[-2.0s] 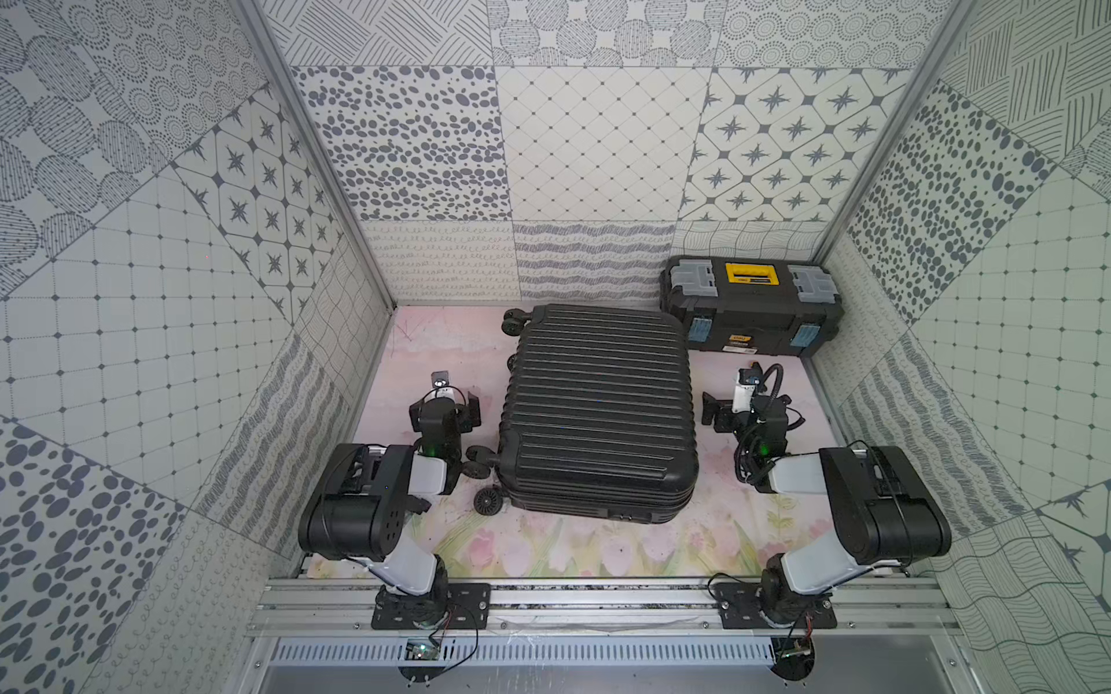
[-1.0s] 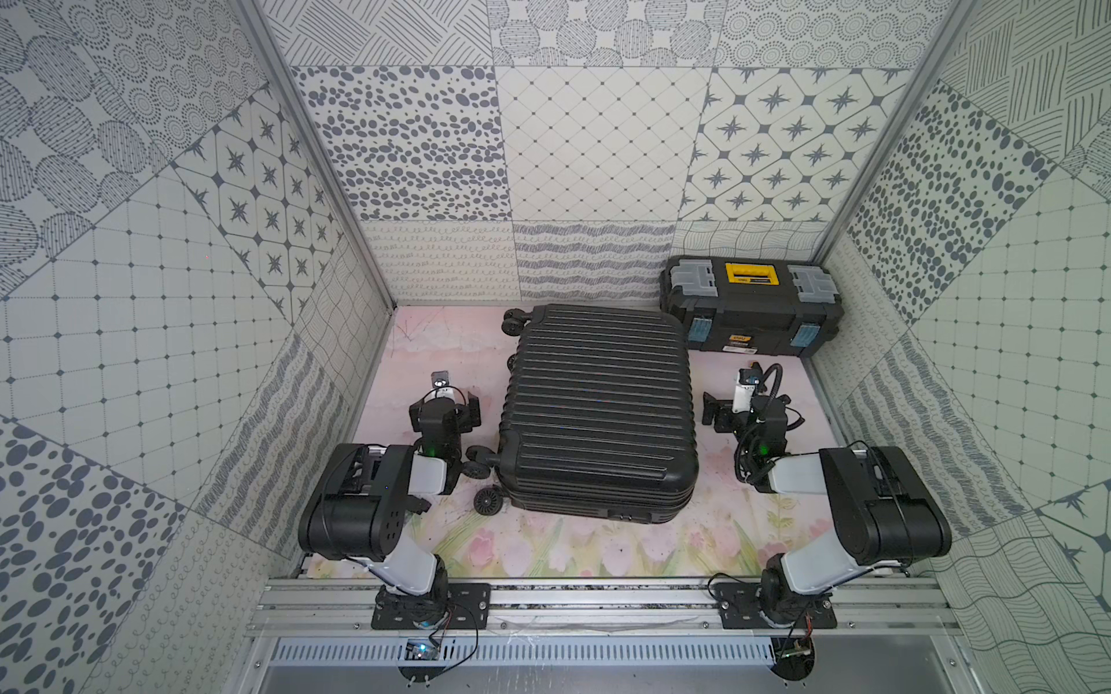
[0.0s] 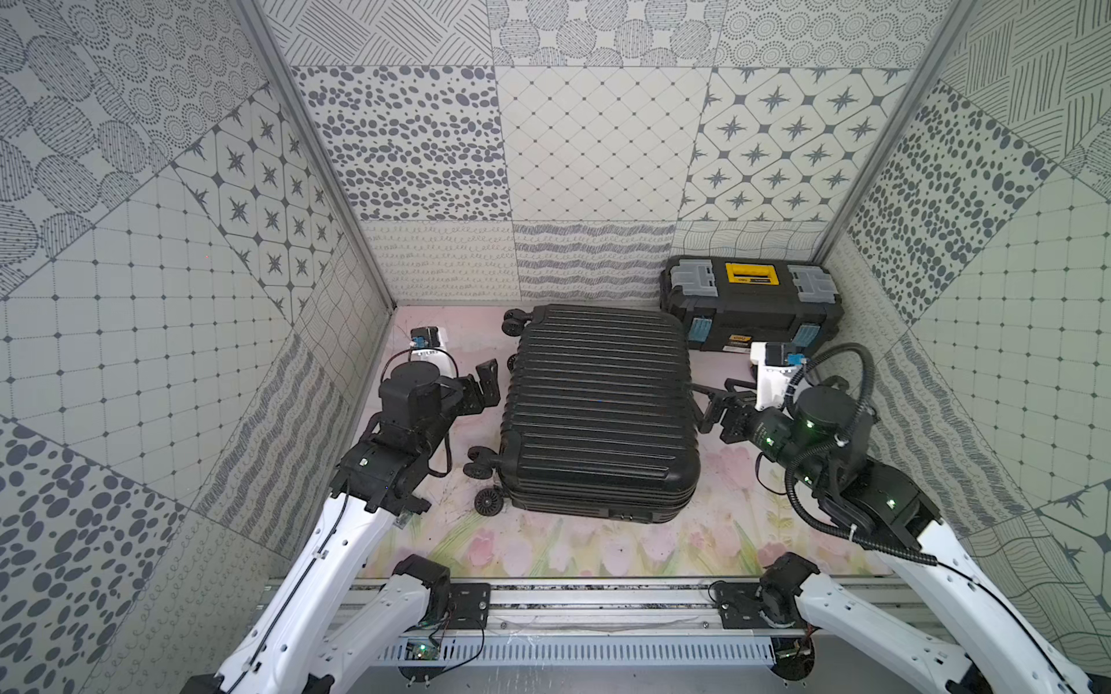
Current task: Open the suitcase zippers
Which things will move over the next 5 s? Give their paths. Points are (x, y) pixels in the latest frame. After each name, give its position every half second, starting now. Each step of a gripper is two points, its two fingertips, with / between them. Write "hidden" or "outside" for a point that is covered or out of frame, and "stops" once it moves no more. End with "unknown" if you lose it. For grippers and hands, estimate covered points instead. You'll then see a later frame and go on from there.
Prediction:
black hard-shell suitcase: (595, 411) (593, 407) (582, 369) (576, 347) (577, 347) (582, 347) (587, 347) stops
robot's left gripper: (445, 368)/(493, 361) (502, 425)/(539, 416) (502, 389)/(532, 372) (492, 382)/(524, 365) (473, 413)/(511, 405) (493, 388)/(531, 384) (536, 423)/(567, 428) (515, 434)/(540, 447) (545, 473)/(561, 486) (555, 442)/(571, 455) (544, 430)/(559, 439)
robot's right gripper: (682, 384)/(723, 381) (650, 435)/(688, 441) (633, 362)/(668, 375) (636, 354)/(673, 355) (641, 411)/(671, 402) (650, 444)/(674, 428) (653, 457)/(679, 439) (681, 457)/(707, 427) (661, 441)/(688, 413) (662, 453)/(687, 419) (661, 456)/(684, 420)

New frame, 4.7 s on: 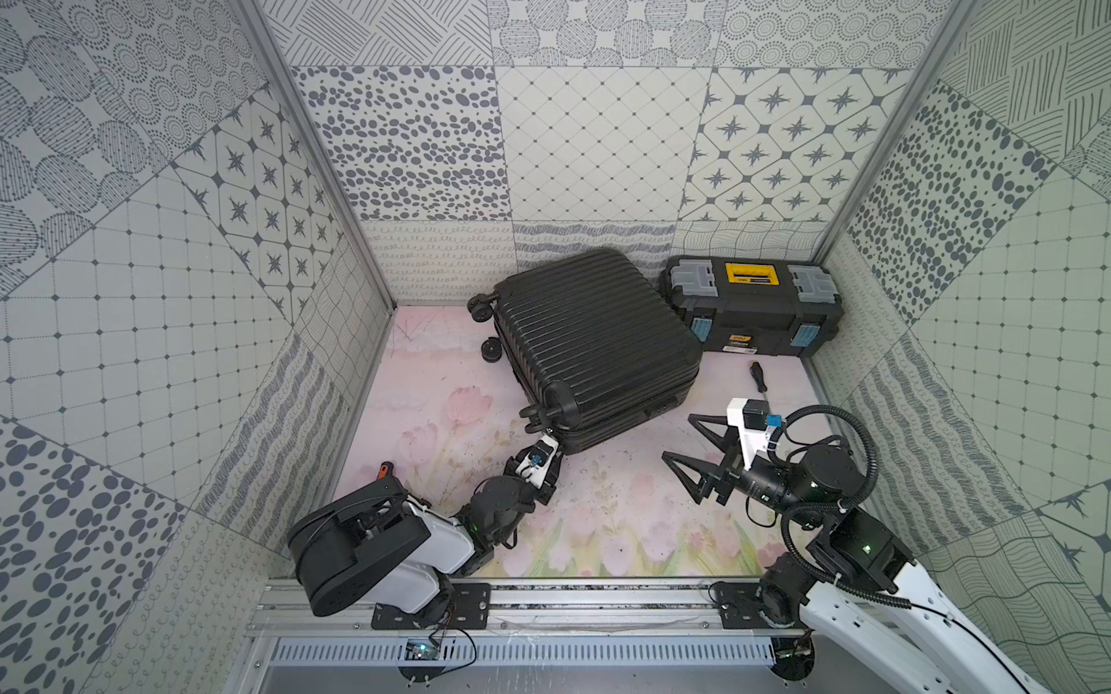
robot's left gripper: (547, 440)/(563, 450) (544, 431)/(557, 438) (548, 431)/(553, 434) (554, 430)/(554, 430) (541, 442)/(542, 443) (545, 431)/(556, 437) (559, 426)/(564, 429) (560, 431)/(566, 435) stops
robot's right gripper: (662, 454)/(686, 419) (662, 458)/(685, 422) (661, 462)/(683, 426) (659, 454)/(687, 425) (639, 410)/(673, 397) (640, 410)/(672, 392) (644, 422)/(675, 402) (642, 428)/(672, 408) (642, 433)/(669, 414) (623, 446)/(650, 426) (696, 346)/(734, 358)

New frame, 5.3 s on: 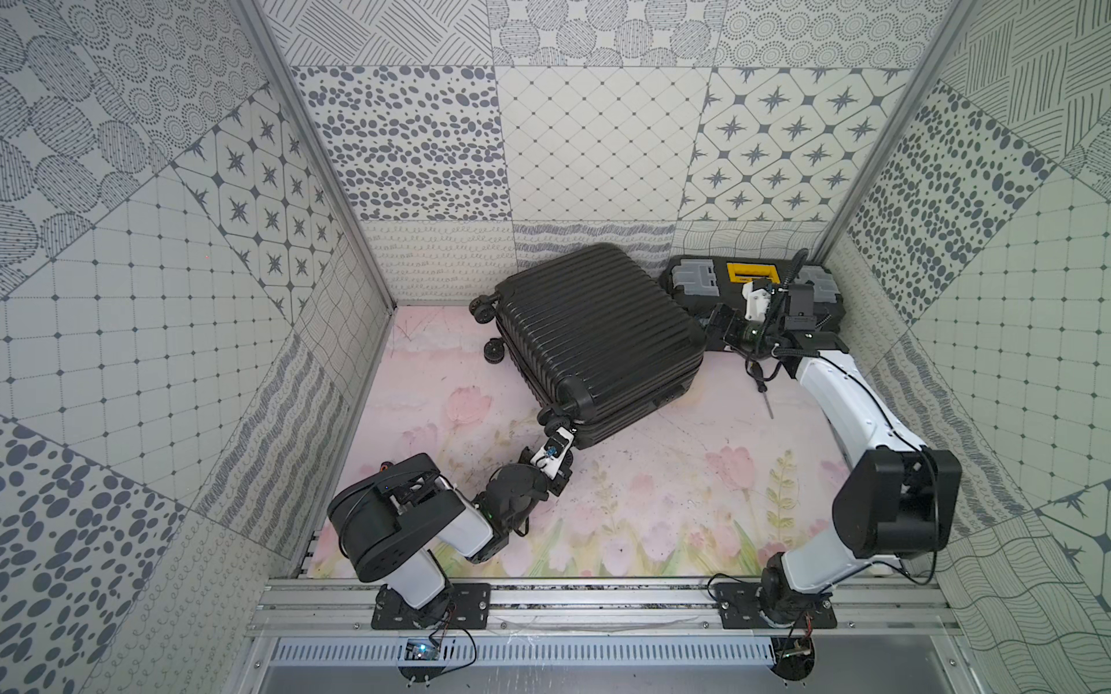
black hard-shell suitcase: (595, 344) (591, 344) (574, 352) (552, 363) stops
robot's left gripper: (570, 439)/(571, 439) (573, 443)/(573, 443) (576, 452)/(576, 453) (587, 460)/(587, 460) (571, 439)/(583, 447) (497, 442)/(508, 443) (470, 458)/(483, 453) (454, 443)/(468, 437) (449, 426)/(463, 419) (457, 434)/(470, 429) (468, 432)/(480, 429)
robot's right gripper: (694, 319)/(724, 337) (671, 335)/(699, 346) (647, 359)/(676, 370) (615, 423)/(645, 429) (660, 358)/(686, 374) (630, 348)/(654, 360) (627, 350)/(642, 353) (628, 364)/(643, 367) (641, 376)/(658, 382) (637, 372)/(653, 379) (634, 370)/(647, 376)

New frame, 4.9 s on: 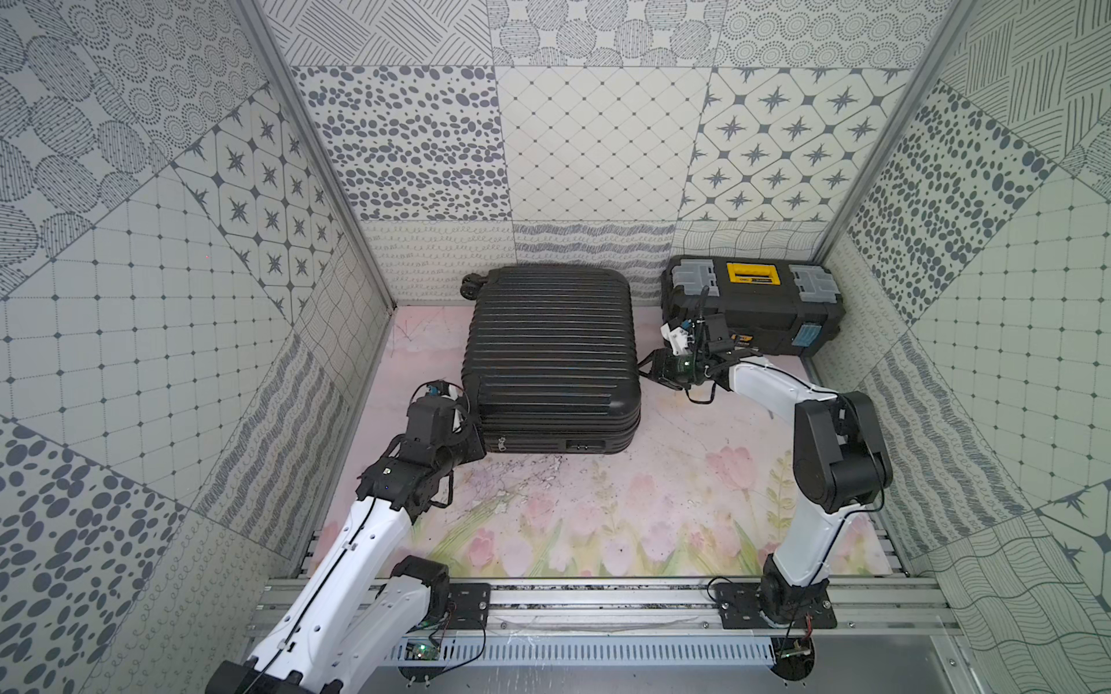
robot's left gripper: (468, 432)/(480, 429) (468, 432)/(480, 429) (468, 432)/(480, 429) (479, 441)/(492, 439) (496, 464)/(513, 467) (501, 456)/(515, 459) (502, 441)/(505, 442) (517, 439)/(517, 440) (562, 450)/(562, 450) (606, 455)/(607, 455) (571, 452)/(571, 452)
robot's right gripper: (634, 370)/(648, 376) (643, 364)/(656, 370) (643, 367)/(656, 374) (631, 374)/(639, 377) (631, 375)/(634, 376) (630, 375)/(634, 376) (629, 375)/(632, 377) (629, 376)/(632, 377) (630, 376)/(633, 378) (635, 380)/(638, 382) (627, 397)/(630, 399)

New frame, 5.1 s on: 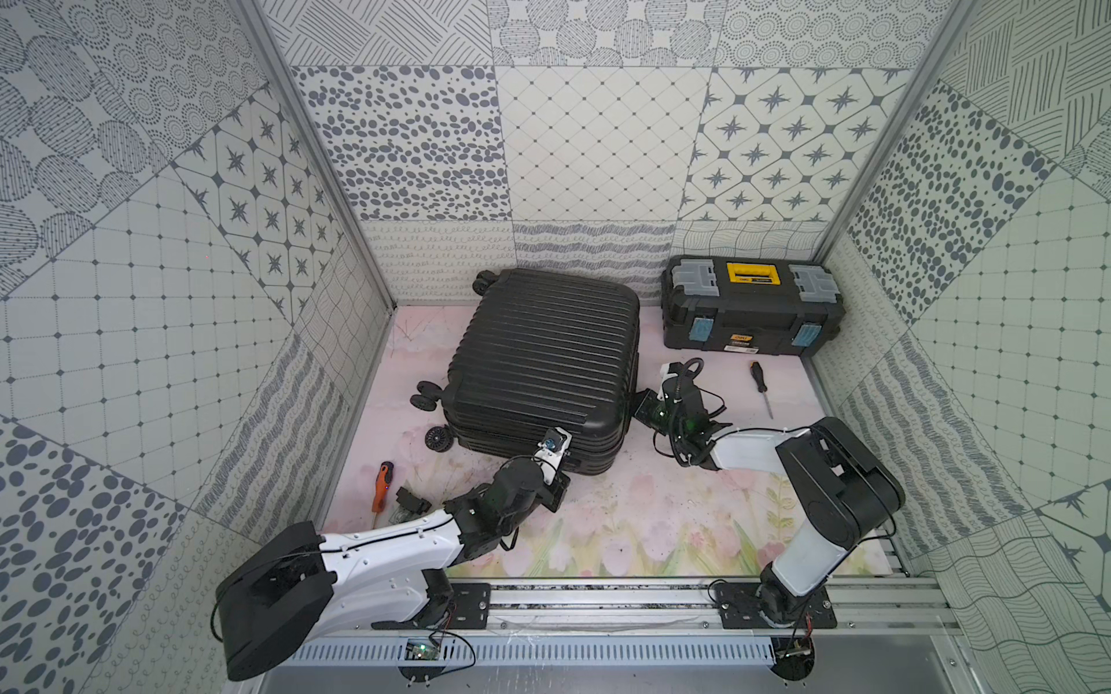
black hard-shell suitcase: (540, 371) (533, 371) (533, 371) (531, 370) (529, 367) (526, 366) (510, 387) (505, 394) stops
robot's left gripper: (566, 455)/(566, 456) (576, 472)/(576, 472) (604, 463)/(605, 463) (603, 457)/(603, 457) (591, 458)/(592, 458) (598, 442)/(599, 442) (622, 392)/(622, 392) (620, 373)/(624, 373) (557, 381)/(569, 382) (510, 416)/(527, 416) (521, 425)/(539, 424)
robot's right gripper: (625, 399)/(628, 401) (619, 405)/(622, 408) (619, 405)/(622, 409) (616, 413)/(618, 416) (608, 418)/(609, 420) (603, 423)/(605, 425) (590, 441)/(592, 442) (587, 457)/(596, 458) (600, 466)/(613, 455) (580, 471)/(589, 455) (581, 456)/(582, 455)

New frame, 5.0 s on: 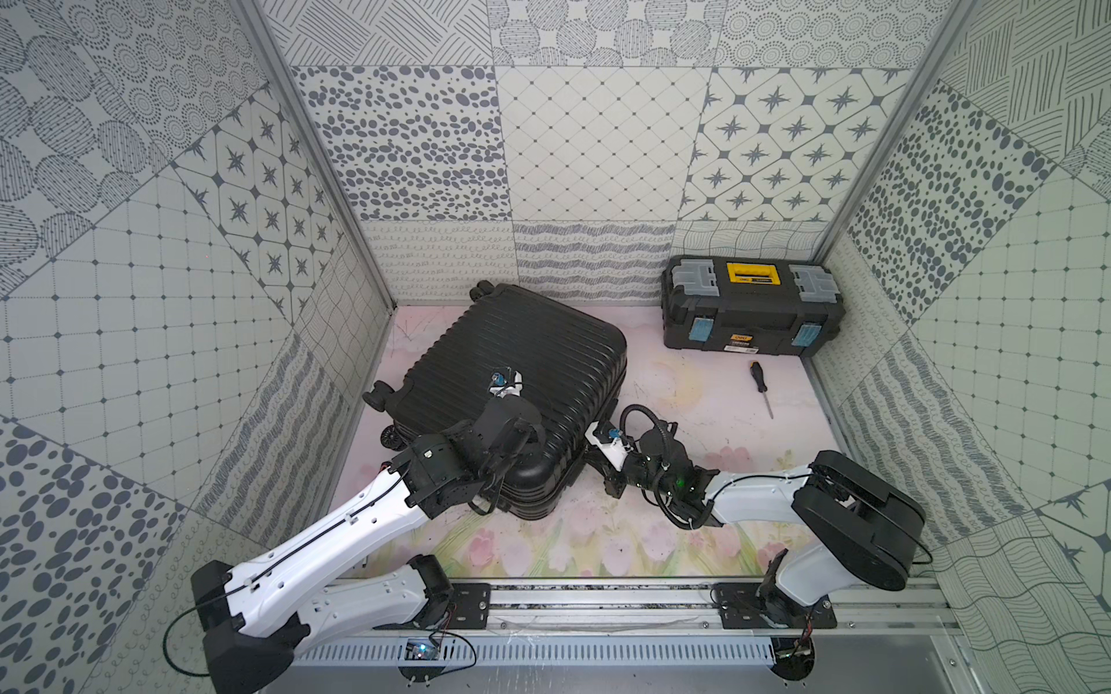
black hard-shell suitcase: (503, 396) (509, 390) (513, 387) (523, 388) (530, 391) (535, 392) (545, 389) (554, 383) (557, 380) (547, 383) (521, 385)
robot's left gripper: (521, 425)/(540, 424) (533, 421)/(553, 420) (535, 415)/(553, 413) (464, 423)/(491, 413) (397, 451)/(429, 419) (407, 428)/(423, 401) (421, 381)/(432, 366) (429, 369)/(441, 356) (433, 365)/(444, 352) (417, 367)/(456, 339) (531, 419)/(572, 438)
robot's right gripper: (581, 456)/(582, 455) (596, 438)/(597, 437) (608, 423)/(609, 422) (625, 408)/(626, 407) (626, 416)/(627, 416) (624, 423)/(625, 422) (613, 446)/(614, 445) (629, 430)/(630, 429) (658, 395)/(660, 394) (640, 411)/(641, 410) (601, 440)/(603, 440)

